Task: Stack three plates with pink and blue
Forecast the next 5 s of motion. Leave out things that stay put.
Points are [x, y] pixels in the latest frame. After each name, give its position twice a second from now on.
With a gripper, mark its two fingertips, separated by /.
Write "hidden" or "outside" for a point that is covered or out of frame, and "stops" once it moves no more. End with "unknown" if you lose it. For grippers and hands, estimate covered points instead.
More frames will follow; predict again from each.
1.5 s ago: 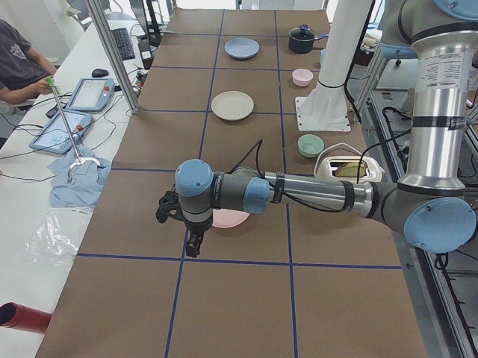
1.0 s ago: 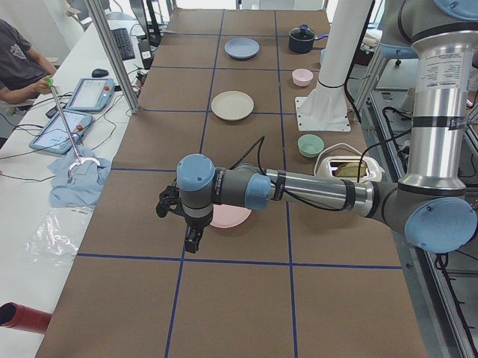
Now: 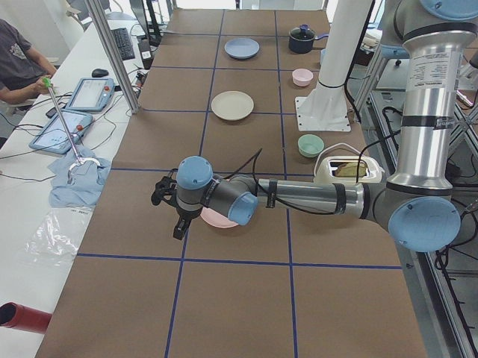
pink plate: [226, 204] [226, 204] [226, 204] [226, 204] [226, 202] [225, 195] [220, 175] [215, 155] [212, 137] [212, 125] [215, 115]
robot's left gripper: [182, 234]/[193, 211] [210, 226]/[215, 204] [219, 234]/[221, 214] [222, 233]/[223, 221] [223, 228]/[223, 225] [225, 220]/[225, 219] [222, 205]/[222, 204] [214, 178]/[214, 177] [210, 158]/[210, 157] [212, 141]/[212, 140] [215, 137]/[215, 136]
robot's right gripper: [237, 10]/[239, 5] [236, 12]/[236, 7] [235, 12]/[235, 7] [234, 12]/[234, 7] [234, 12]/[234, 7] [234, 13]/[234, 8] [234, 19]/[234, 14] [237, 28]/[236, 22] [240, 39]/[239, 33] [241, 45]/[240, 40] [241, 45]/[241, 43]

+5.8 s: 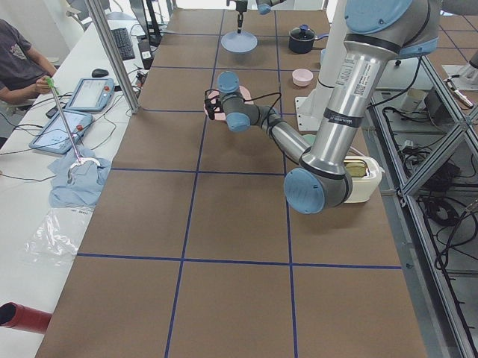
blue plate: [239, 42] [238, 37] [237, 35] [236, 34] [233, 35] [230, 36] [228, 56] [225, 77] [230, 90] [232, 96] [232, 100]
robot's left gripper: [231, 121]/[231, 120] [234, 116]/[234, 115] [234, 115]/[233, 114] [237, 115]/[237, 114] [237, 116]/[237, 112] [229, 121]/[227, 106] [221, 125]/[222, 109] [217, 132]/[221, 115] [214, 136]/[217, 120] stops
robot's right gripper: [239, 35]/[239, 35] [238, 31]/[238, 31] [237, 30]/[237, 30] [237, 29]/[237, 29] [236, 28]/[236, 28] [231, 31]/[231, 31] [228, 48]/[228, 48] [226, 67]/[226, 67] [232, 82]/[232, 82] [232, 85]/[232, 85] [225, 79]/[226, 75]

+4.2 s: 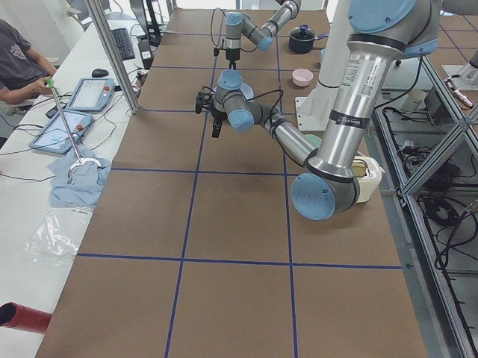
robot's left gripper: [214, 137]/[217, 120] [214, 137]/[216, 121] [209, 142]/[213, 125] [189, 166]/[199, 150] [177, 206]/[191, 189] [177, 225]/[192, 207] [185, 239]/[198, 218] [196, 256]/[206, 232] [201, 267]/[210, 241] [204, 259]/[211, 233] [203, 260]/[210, 233]
robot's right gripper: [232, 84]/[232, 84] [231, 86]/[231, 84] [221, 71]/[221, 66] [215, 42]/[213, 36] [227, 17]/[223, 11] [238, 13]/[234, 7] [239, 12]/[238, 6] [239, 12]/[240, 7] [240, 9]/[241, 5] stops

